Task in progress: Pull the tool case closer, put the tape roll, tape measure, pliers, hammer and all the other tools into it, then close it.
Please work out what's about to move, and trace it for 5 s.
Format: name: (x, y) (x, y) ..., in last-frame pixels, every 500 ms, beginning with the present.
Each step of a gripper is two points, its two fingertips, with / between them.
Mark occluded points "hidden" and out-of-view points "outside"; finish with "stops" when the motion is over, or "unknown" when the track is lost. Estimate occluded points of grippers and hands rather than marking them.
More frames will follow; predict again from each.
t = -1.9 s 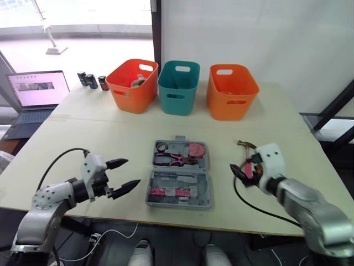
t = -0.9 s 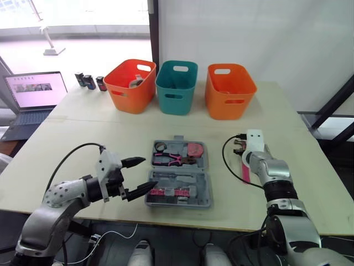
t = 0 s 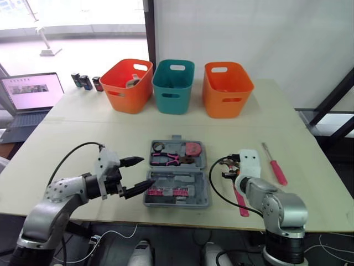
pink-handled hammer: (237, 187) (232, 188) (232, 188) (221, 182) (222, 182) (222, 182) (222, 182) (221, 182) (219, 182) (218, 165) (219, 157)
pink-handled screwdriver: (275, 165) (275, 165) (274, 165) hidden hidden (259, 157) (260, 157) (258, 157) (254, 156) stops
grey tool case: (177, 173) (176, 173) (176, 173) (166, 173) (166, 173) (166, 173) (166, 173) (166, 173) stops
left gripper: (144, 158)/(156, 180) (142, 162)/(153, 185) (141, 163)/(152, 186) (141, 163)/(152, 185) (135, 164)/(147, 186) (127, 165)/(138, 187) (130, 165)/(141, 187) (133, 164)/(145, 185) stops
right gripper: (230, 173)/(237, 172) (226, 175)/(234, 173) (226, 158)/(249, 156) (224, 155)/(247, 150) (224, 156)/(244, 152) (217, 155)/(239, 163) (212, 162)/(235, 165) (208, 164)/(229, 166) (212, 167)/(224, 167) (220, 157)/(225, 160) (222, 158)/(226, 159)

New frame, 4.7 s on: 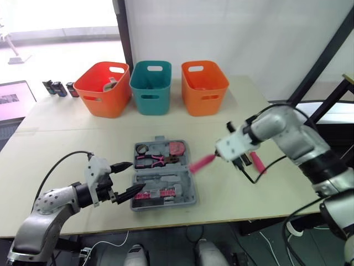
pink-handled hammer: (217, 155) (220, 159) (220, 163) (215, 167) (213, 167) (213, 167) (211, 149) (185, 162) (170, 175) (162, 183) (161, 185)
left gripper: (133, 163)/(146, 184) (135, 162)/(145, 185) (135, 161)/(143, 186) (134, 161)/(143, 186) (134, 158)/(143, 181) (133, 159)/(143, 182) (132, 159)/(141, 181) (117, 166)/(126, 188) (112, 171)/(121, 193) stops
right gripper: (223, 150)/(227, 155) (222, 163)/(225, 163) (221, 168)/(229, 164) (223, 159)/(243, 155) (210, 168)/(228, 166) (213, 174)/(221, 173) (213, 158)/(220, 156) (193, 166)/(195, 162) (180, 176)/(180, 172) (172, 183)/(172, 179) (170, 186)/(170, 181)

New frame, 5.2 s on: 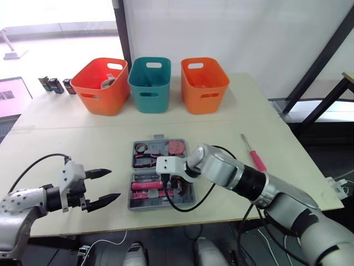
pink-handled hammer: (160, 185) (161, 185) (161, 185) (161, 186) (164, 188) (167, 189) (166, 188) (162, 187) stops
pink-handled screwdriver: (254, 154) (254, 155) (254, 155) (254, 155) (255, 160) (256, 164) hidden (253, 158) (253, 158) (252, 157) (238, 167)
grey tool case: (161, 173) (161, 173) (161, 174) (161, 174) (163, 176) (167, 178) (166, 177) (163, 177) stops
left gripper: (112, 171)/(121, 193) (114, 172)/(123, 194) (116, 171)/(124, 193) (117, 170)/(126, 192) (117, 171)/(126, 193) (107, 171)/(118, 192) (78, 175)/(93, 192) (70, 178)/(85, 193) (108, 170)/(119, 190) (134, 165)/(144, 190) (135, 168)/(146, 192)
right gripper: (170, 186)/(170, 182) (165, 186)/(165, 172) (162, 185)/(162, 177) (159, 185)/(159, 181) (159, 186)/(159, 183) (187, 178)/(190, 173) (246, 176)/(258, 168) (268, 184)/(288, 176) (254, 163)/(272, 160) (247, 159)/(258, 157) (235, 169)/(242, 167)

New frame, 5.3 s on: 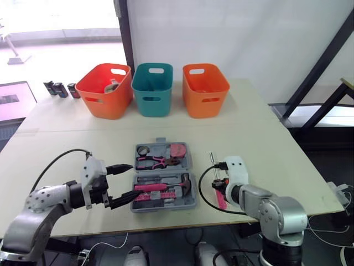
pink-handled screwdriver: (218, 182) (217, 184) (218, 184) (218, 183) (218, 183) (215, 178) (207, 161) (217, 167) (216, 172) stops
left gripper: (133, 167)/(144, 191) (134, 163)/(144, 187) (135, 162)/(146, 186) (138, 161)/(148, 185) (136, 162)/(147, 185) (136, 161)/(147, 184) (136, 159)/(147, 181) stops
right gripper: (215, 185)/(222, 183) (210, 184)/(224, 183) (213, 163)/(227, 146) (215, 174)/(234, 172) (213, 180)/(229, 181) (212, 177)/(218, 176) (204, 163)/(208, 156) (215, 163)/(220, 159) (214, 168)/(222, 165) (209, 172)/(225, 170) (211, 174)/(222, 173)

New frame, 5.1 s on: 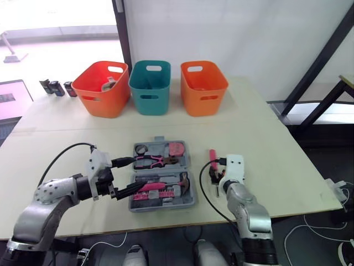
pink-handled screwdriver: (215, 172) (218, 172) (187, 167) (167, 190) (162, 199) (160, 202) (156, 203) stops
left gripper: (137, 159)/(148, 181) (137, 158)/(148, 180) (122, 169)/(132, 192) (105, 192)/(110, 220) (101, 197)/(105, 225) (101, 196)/(106, 225) (102, 194)/(107, 222) (103, 192)/(109, 220) (105, 192)/(110, 219) (105, 183)/(113, 206) (110, 175)/(117, 191)
right gripper: (212, 174)/(221, 173) (215, 175)/(222, 174) (184, 171)/(187, 164) (165, 193)/(165, 187) (159, 202)/(159, 197) (157, 204)/(157, 199) (155, 206)/(155, 199) (154, 209)/(154, 195) (150, 203)/(150, 199) (148, 187)/(149, 183) (156, 173)/(158, 168)

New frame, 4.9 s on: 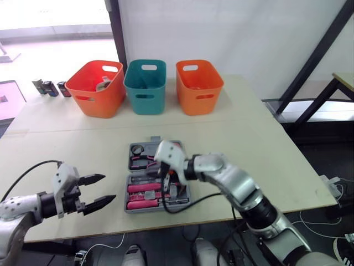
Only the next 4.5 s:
pink-handled hammer: (157, 187) (160, 186) (161, 187) (159, 193) (156, 198) stops
pink-handled screwdriver: (157, 203) (160, 203) (161, 204) (158, 211) (156, 218) stops
grey tool case: (157, 176) (161, 175) (163, 176) (160, 181) (158, 187) stops
left gripper: (106, 176)/(116, 196) (126, 168)/(123, 170) (138, 171)/(133, 175) (135, 177)/(130, 181) (132, 182)/(127, 186) (132, 183)/(127, 187) (130, 183)/(125, 186) (127, 181)/(124, 184) (134, 193)/(131, 195) (141, 204)/(138, 207)
right gripper: (145, 173)/(147, 169) (199, 170)/(200, 166) (186, 173)/(188, 170) (184, 178)/(185, 174) (181, 182)/(182, 179) (180, 183)/(181, 180) (184, 181)/(186, 178) (198, 173)/(200, 170) (187, 168)/(189, 165) (176, 162)/(178, 160)

